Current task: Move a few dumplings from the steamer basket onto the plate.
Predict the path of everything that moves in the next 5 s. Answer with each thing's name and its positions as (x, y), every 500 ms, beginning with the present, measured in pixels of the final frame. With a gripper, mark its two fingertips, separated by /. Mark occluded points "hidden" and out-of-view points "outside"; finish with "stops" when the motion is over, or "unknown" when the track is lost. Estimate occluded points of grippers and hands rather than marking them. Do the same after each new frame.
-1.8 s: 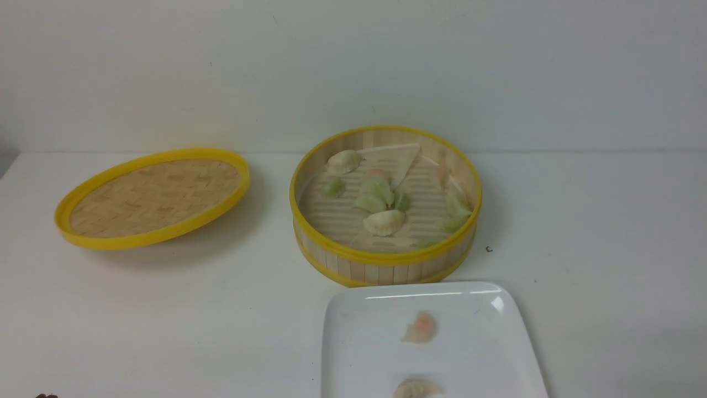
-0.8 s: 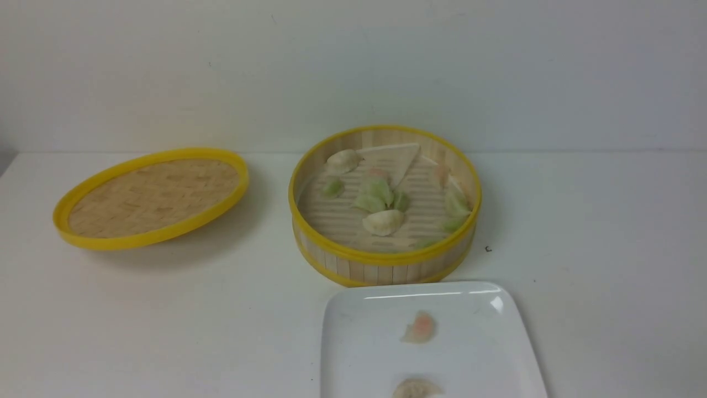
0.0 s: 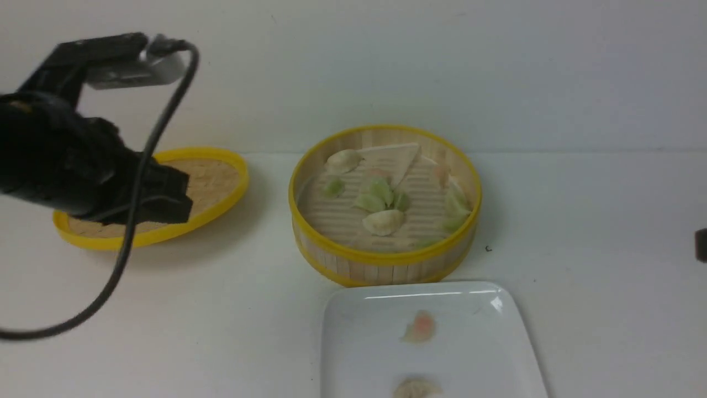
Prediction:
small green dumpling: (334, 188) (334, 188) (334, 186) hidden (338, 134) (373, 344) (376, 365) stops
long pale green dumpling: (457, 199) (457, 199) (457, 199) (456, 199) (455, 199) (455, 199) (455, 199) (455, 199) (455, 201) (451, 204) (434, 177)
robot's left gripper: (187, 213)/(187, 213) (306, 166)/(307, 166) (328, 160)/(351, 173) (322, 187)/(331, 193) (339, 127)/(349, 132) (371, 334)/(379, 342) (368, 295)/(392, 316) (268, 223)/(268, 223) (189, 303)/(189, 303) (175, 307)/(175, 307) (175, 308)/(175, 308)
robot's right gripper: outside (688, 257)/(689, 257) (689, 269)/(690, 269) (690, 273)/(690, 273) (677, 279)/(677, 279) (671, 268)/(672, 268) (635, 232)/(635, 232) (484, 173)/(488, 171) (429, 193)/(456, 178) (432, 210)/(456, 198) (424, 169)/(431, 167)

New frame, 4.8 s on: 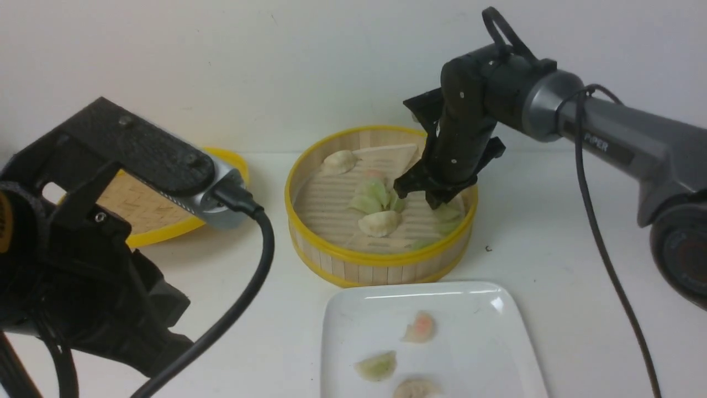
long pale green dumpling: (446, 206) (444, 241) (457, 333) (458, 359) stops
robot's left gripper: (175, 308)/(175, 308) (175, 308)/(175, 308) (175, 307)/(175, 307) (181, 299)/(181, 299) (201, 277)/(201, 277) (229, 232)/(229, 232) (125, 273)/(125, 273) (120, 308)/(120, 308) (62, 358)/(62, 358) outside outside
robot's right gripper: (435, 199)/(441, 197) (420, 138)/(427, 136) (444, 331)/(451, 327) (444, 305)/(473, 289) outside outside outside stops

